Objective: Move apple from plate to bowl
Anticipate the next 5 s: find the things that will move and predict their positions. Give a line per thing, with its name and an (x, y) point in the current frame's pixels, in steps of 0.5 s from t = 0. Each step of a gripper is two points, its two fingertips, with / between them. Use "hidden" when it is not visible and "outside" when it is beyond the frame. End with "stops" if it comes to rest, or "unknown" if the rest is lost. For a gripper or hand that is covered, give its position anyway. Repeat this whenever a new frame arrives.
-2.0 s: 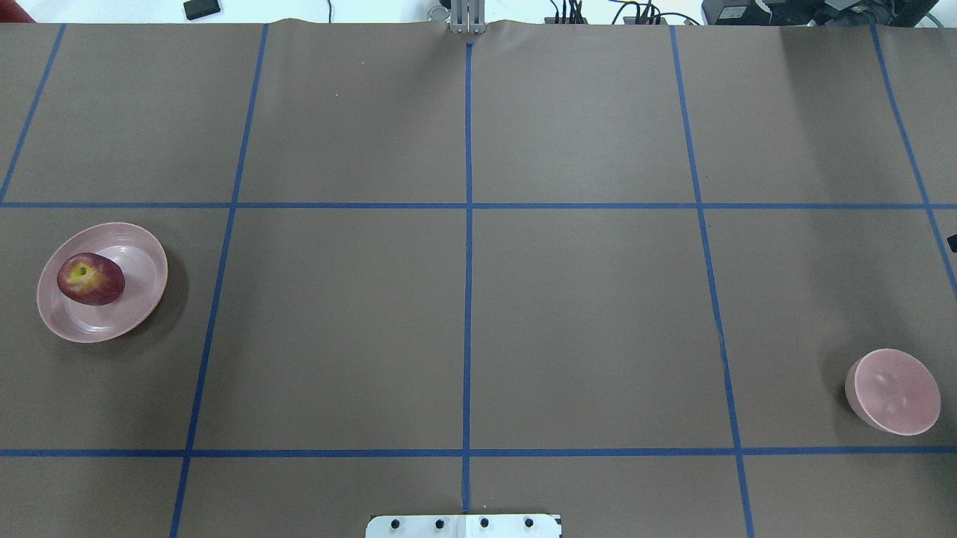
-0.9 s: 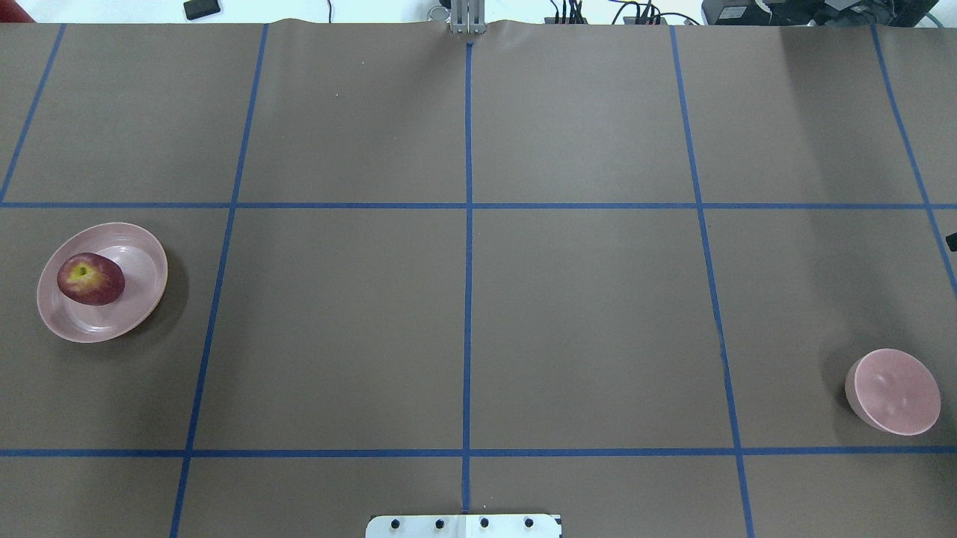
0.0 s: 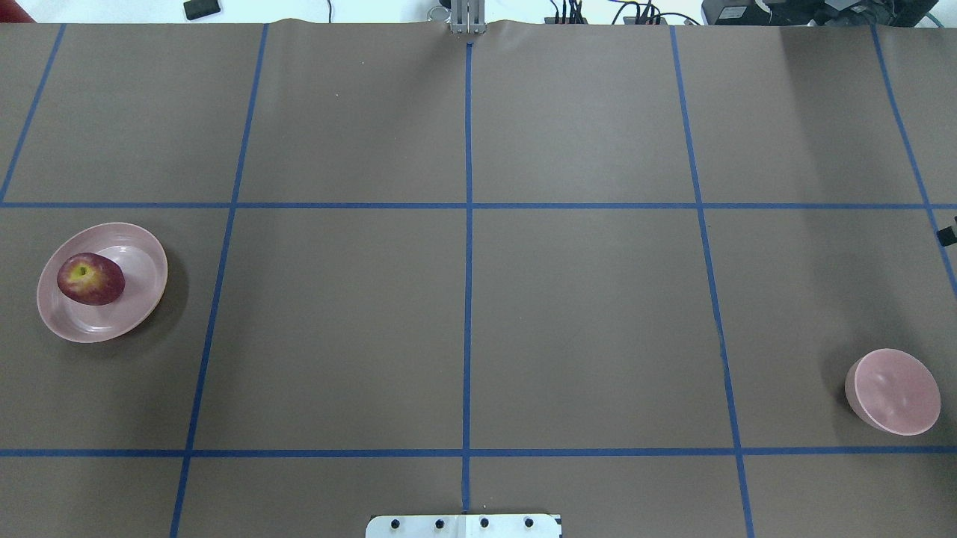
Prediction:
small pink bowl: (893, 392) (893, 392) (893, 392) (893, 392) (893, 392) (893, 391) (896, 389) (879, 369) (823, 330) (751, 289) (619, 254)
robot's left gripper: outside outside outside/(5, 207) outside/(26, 210) outside/(25, 208) outside/(23, 206) outside/(21, 208) outside/(39, 213) (46, 251)/(105, 255) (50, 267)/(109, 271) (55, 273)/(113, 277)
robot's right gripper: (942, 240)/outside (943, 258)/outside (951, 302)/outside (929, 348)/outside (914, 380)/(956, 366) (916, 386)/(945, 377) (921, 382)/(923, 382) (906, 365)/(908, 364) (844, 315)/(846, 315) (782, 292)/(784, 292) (649, 261)/(651, 261)

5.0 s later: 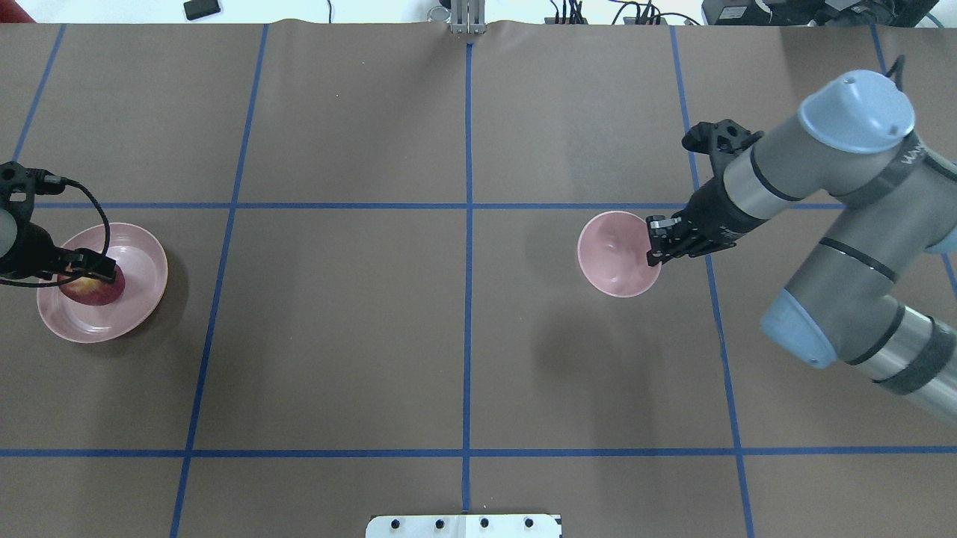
red apple: (91, 278) (94, 281) (105, 281) (171, 244) (260, 230) (330, 246) (399, 245) (454, 244) (470, 249) (473, 255) (470, 261)
small pink bowl: (619, 254) (539, 254) (478, 253) (472, 259) stops
robot's left gripper: (55, 273)/(113, 277) (67, 279)/(124, 283) (82, 281)/(130, 284) (145, 248)/(195, 248) (237, 233)/(290, 227) (306, 252)/(359, 242) (377, 250)/(430, 240) (435, 245)/(485, 237) (449, 251)/(497, 244) stops
robot's right gripper: (649, 261)/(651, 261) (571, 260)/(573, 260) (517, 261)/(519, 261) (507, 267)/(509, 267) (503, 270)/(506, 271) (488, 265)/(531, 271) (595, 238)/(650, 248) (709, 240)/(762, 244) (732, 242)/(783, 245) stops

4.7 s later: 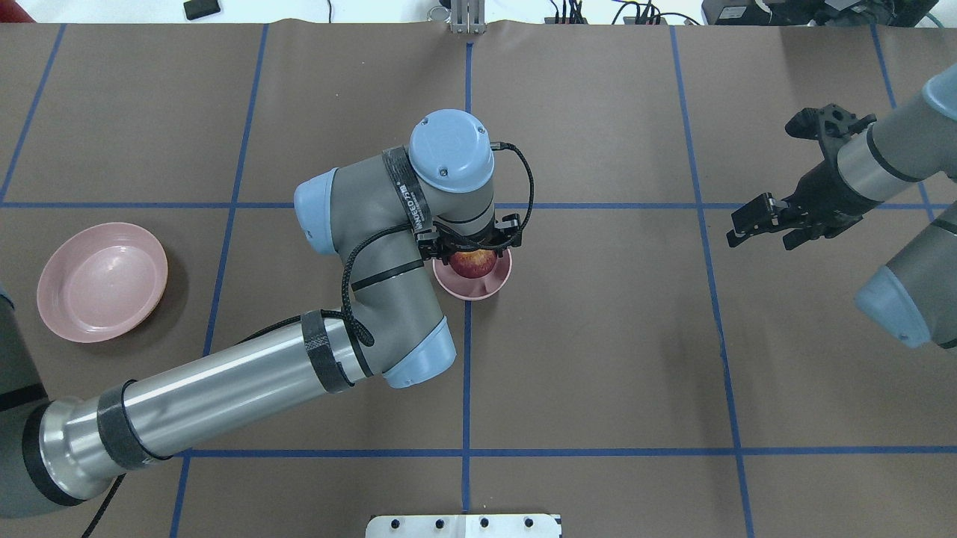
robot's left gripper: (450, 258)/(497, 252) (446, 257)/(502, 250) (412, 249)/(470, 243) (224, 221)/(285, 234) outside/(59, 204) outside outside outside outside outside outside
robot's right gripper: (730, 242)/(782, 244) (728, 241)/(779, 243) (744, 223)/(796, 228) (822, 206)/(873, 205) (899, 214)/(949, 206) (948, 201)/outside outside outside outside outside outside

